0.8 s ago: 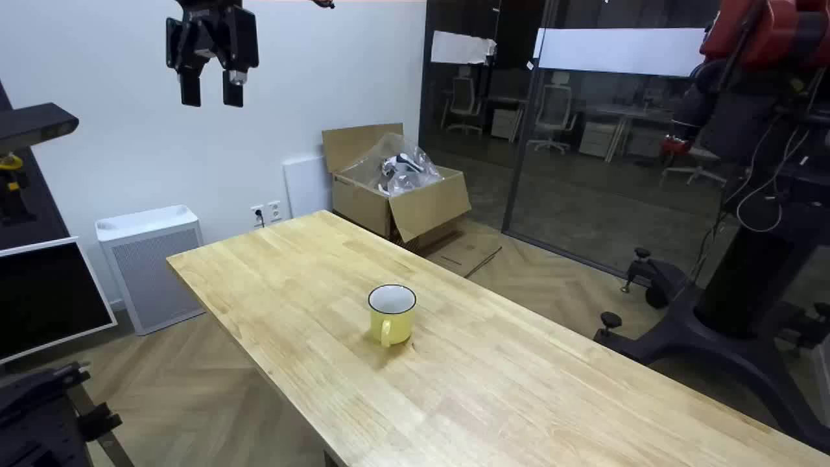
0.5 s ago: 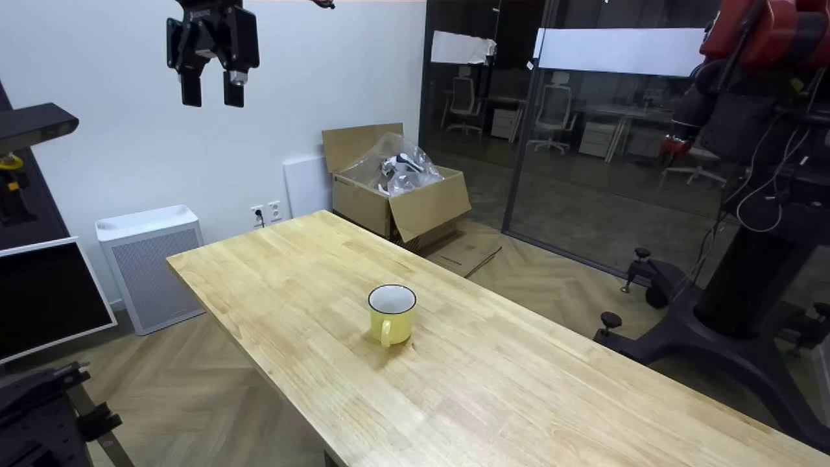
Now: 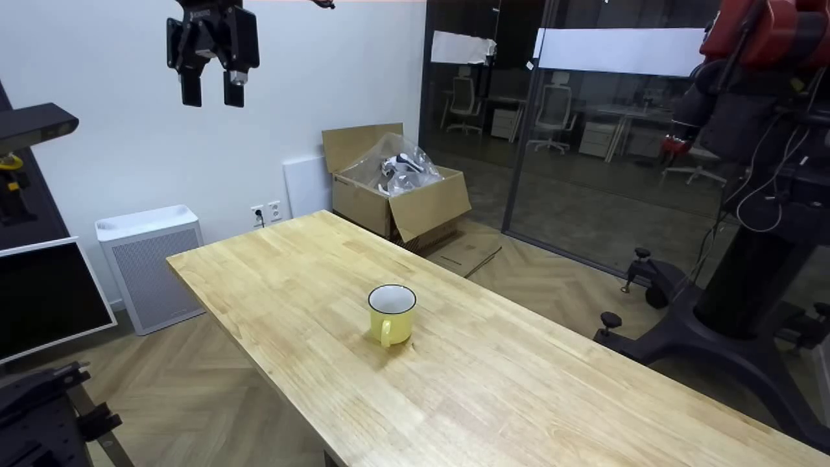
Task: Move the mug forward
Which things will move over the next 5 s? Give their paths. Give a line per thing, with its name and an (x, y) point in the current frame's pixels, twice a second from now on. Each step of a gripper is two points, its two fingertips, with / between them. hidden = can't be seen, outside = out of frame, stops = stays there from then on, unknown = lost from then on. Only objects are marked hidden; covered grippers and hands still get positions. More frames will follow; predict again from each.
black two-finger gripper: (192, 105)/(233, 105) (238, 124)/(281, 120) (284, 148)/(330, 144) (325, 183)/(374, 187) (333, 206)/(382, 212) (346, 233)/(395, 242) (368, 264)/(416, 276) (382, 281)/(430, 295) (384, 289)/(430, 302) (389, 305)/(429, 316) (402, 315)/(423, 322)

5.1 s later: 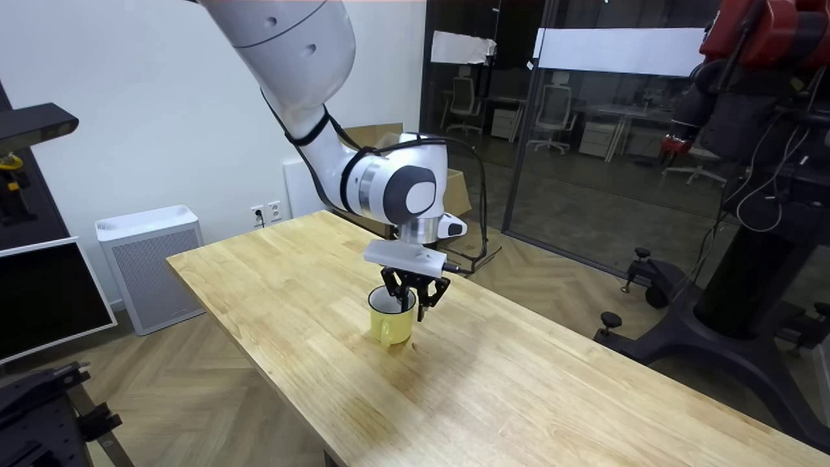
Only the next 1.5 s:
yellow mug: (392, 315) (389, 318) (385, 337) (384, 355)
black two-finger gripper: (405, 317)/(419, 322) (404, 323)/(410, 327) (399, 346)/(405, 352) (397, 366)/(402, 371)

